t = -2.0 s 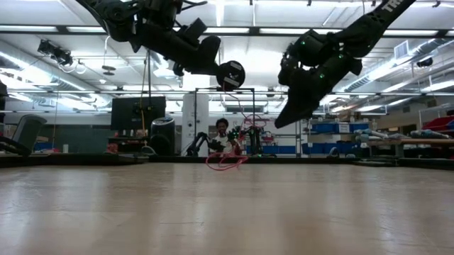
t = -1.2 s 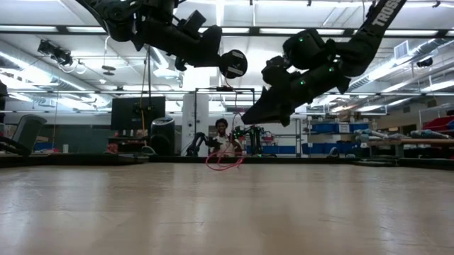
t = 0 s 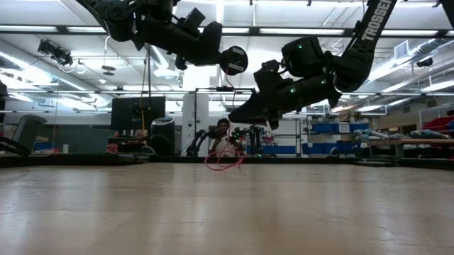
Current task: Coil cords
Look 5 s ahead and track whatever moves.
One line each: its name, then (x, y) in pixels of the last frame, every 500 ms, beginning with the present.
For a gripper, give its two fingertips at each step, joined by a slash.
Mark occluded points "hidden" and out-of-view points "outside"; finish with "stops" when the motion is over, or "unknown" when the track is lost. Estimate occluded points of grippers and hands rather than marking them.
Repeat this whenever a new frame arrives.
black wire spool: (234, 60) (235, 57) (235, 58) (235, 59) (235, 60) (235, 62) (235, 62) (235, 62) (235, 62) (235, 65) (234, 79)
red cord: (226, 137) (223, 136) (220, 135) (219, 134) (218, 134) (218, 134) (218, 133) (218, 133) (218, 134) (224, 135) (245, 127)
robot's left gripper: (226, 61)/(226, 61) (226, 58)/(226, 58) (226, 59)/(226, 59) (226, 60)/(226, 60) (226, 62)/(226, 62) (226, 62)/(226, 62) (226, 62)/(226, 62) (226, 62)/(226, 62) (226, 62)/(226, 62) (226, 64)/(226, 64) (228, 77)/(228, 77)
robot's right gripper: (230, 117)/(232, 120) (228, 110)/(230, 112) (230, 123)/(231, 125) (237, 126)/(238, 127) (236, 118)/(237, 119) (235, 118)/(236, 119) (235, 113)/(235, 115) (234, 113)/(235, 115) (233, 108)/(234, 110) (241, 125)/(241, 125) (273, 103)/(273, 103)

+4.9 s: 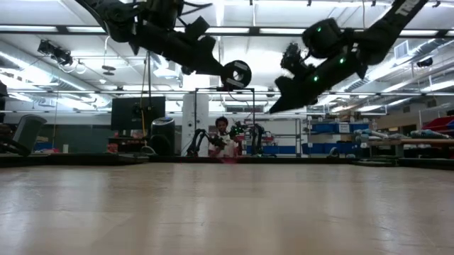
black wire spool: (236, 75) (227, 94) (234, 81) (240, 69) (244, 62) (242, 63) (242, 60) (244, 51) (245, 46) (246, 45) (246, 50)
red cord: (238, 132) (270, 106) (251, 109) (233, 111) (245, 123) (239, 129) (238, 130) (247, 121) (246, 119) (247, 119) (254, 122)
robot's left gripper: (228, 73)/(228, 73) (220, 90)/(220, 90) (221, 86)/(221, 86) (228, 74)/(228, 74) (236, 63)/(236, 63) (234, 66)/(234, 66) (233, 62)/(233, 62) (236, 52)/(236, 52) stops
robot's right gripper: (270, 112)/(270, 112) (276, 70)/(276, 70) (243, 45)/(243, 45) (220, 62)/(220, 62) (233, 85)/(233, 85) (258, 111)/(260, 110) (248, 101)/(251, 102) (244, 86)/(246, 88) (242, 86)/(244, 88) (234, 92)/(236, 94) (238, 101)/(238, 102)

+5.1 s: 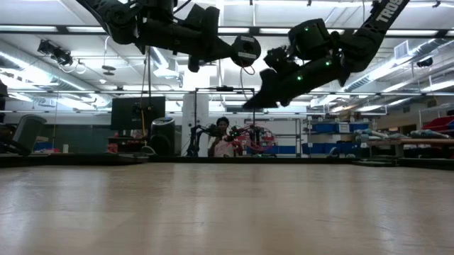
black wire spool: (245, 51) (234, 81) (232, 88) (233, 85) (229, 94) (223, 94) (220, 85) (228, 74) (237, 63) (239, 52) (235, 41)
red cord: (256, 123) (284, 117) (287, 90) (270, 81) (266, 73) (254, 71) (239, 74) (238, 89) (237, 104) (243, 107) (254, 103)
robot's left gripper: (236, 52)/(236, 52) (227, 79)/(227, 79) (223, 89)/(223, 89) (226, 81)/(226, 81) (219, 95)/(219, 95) (214, 95)/(214, 95) (207, 86)/(207, 86) (227, 74)/(227, 74) (231, 69)/(231, 69) (226, 54)/(226, 54) (225, 48)/(225, 48)
robot's right gripper: (243, 106)/(244, 106) (291, 103)/(291, 103) (286, 57)/(286, 57) (261, 59)/(261, 59) (263, 50)/(263, 50) (255, 42)/(255, 42) (221, 35)/(221, 36) (224, 64)/(224, 64) (235, 80)/(235, 80) (248, 98)/(249, 98) (235, 89)/(235, 90)

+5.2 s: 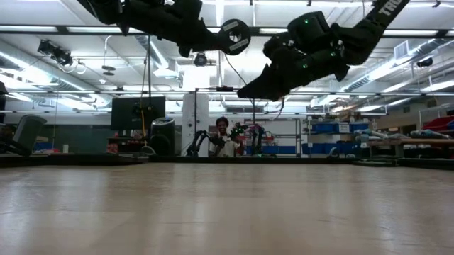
black wire spool: (234, 37) (235, 50) (242, 61) (250, 56) (245, 45) (241, 43) (238, 46) (236, 47) (236, 48) (236, 51) (236, 45)
red cord: (258, 101) (236, 127) (235, 138) (240, 132) (232, 124) (226, 121) (228, 121) (226, 119) (230, 123) (227, 123) (227, 119)
robot's left gripper: (226, 47)/(226, 47) (225, 60)/(225, 60) (235, 77)/(235, 77) (245, 62)/(245, 62) (240, 46)/(240, 46) (236, 61)/(236, 61) (235, 62)/(235, 62) (232, 58)/(232, 58) (232, 60)/(232, 60) (232, 61)/(232, 61) (234, 49)/(234, 49)
robot's right gripper: (238, 93)/(238, 94) (249, 107)/(249, 108) (250, 109)/(250, 110) (256, 108)/(255, 110) (254, 116)/(253, 120) (244, 104)/(245, 108) (245, 107)/(245, 110) (246, 101)/(246, 105) (251, 94)/(249, 98) (236, 94)/(236, 97) (230, 89)/(232, 91)

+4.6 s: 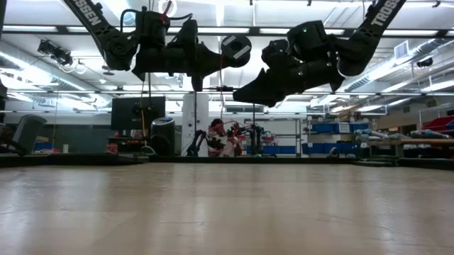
black wire spool: (236, 51) (236, 44) (236, 37) (236, 32) (236, 28) (236, 20) (235, 18) (231, 25) (232, 52) (232, 75) (235, 89)
red cord: (226, 123) (227, 118) (227, 114) (228, 111) (227, 107) (226, 98) (229, 97) (241, 95) (258, 80) (269, 60) (255, 55)
robot's left gripper: (232, 61)/(232, 61) (234, 47)/(234, 47) (234, 44)/(234, 44) (234, 44)/(234, 44) (234, 41)/(234, 41) (234, 31)/(234, 30) (234, 30)/(234, 30) (229, 38)/(229, 37) (229, 61)/(229, 61) (225, 86)/(225, 86) (227, 96)/(227, 96)
robot's right gripper: (234, 95)/(234, 98) (230, 88)/(232, 90) (232, 100)/(233, 100) (234, 106)/(234, 100) (234, 103)/(233, 95) (235, 103)/(234, 96) (239, 103)/(239, 103) (256, 109)/(256, 109) (280, 74)/(280, 74) (295, 40)/(295, 40) (268, 35)/(268, 35)

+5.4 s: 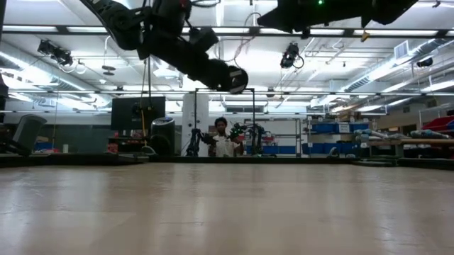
black wire spool: (234, 80) (239, 64) (244, 47) (249, 44) (248, 59) (247, 68) (247, 66) (247, 61) stops
red cord: (239, 46) (239, 63) (241, 79) (246, 75) (237, 95) (230, 109) (230, 108) (231, 98) stops
robot's left gripper: (224, 83)/(224, 83) (226, 69)/(226, 70) (235, 55)/(235, 55) (241, 51)/(241, 51) (239, 62)/(239, 62) (238, 74)/(238, 74) (239, 67)/(239, 67) (238, 67)/(238, 67) (238, 68)/(238, 68) (237, 68)/(237, 68) (238, 64)/(238, 64)
robot's right gripper: (259, 22)/(259, 22) (246, 50)/(246, 50) (252, 94)/(252, 94) (288, 127)/(290, 124) (272, 111)/(272, 115) (256, 87)/(255, 92) (262, 100)/(261, 104) (252, 83)/(252, 88) (249, 82)/(249, 85) (245, 77)/(247, 79) (246, 78)/(247, 79)

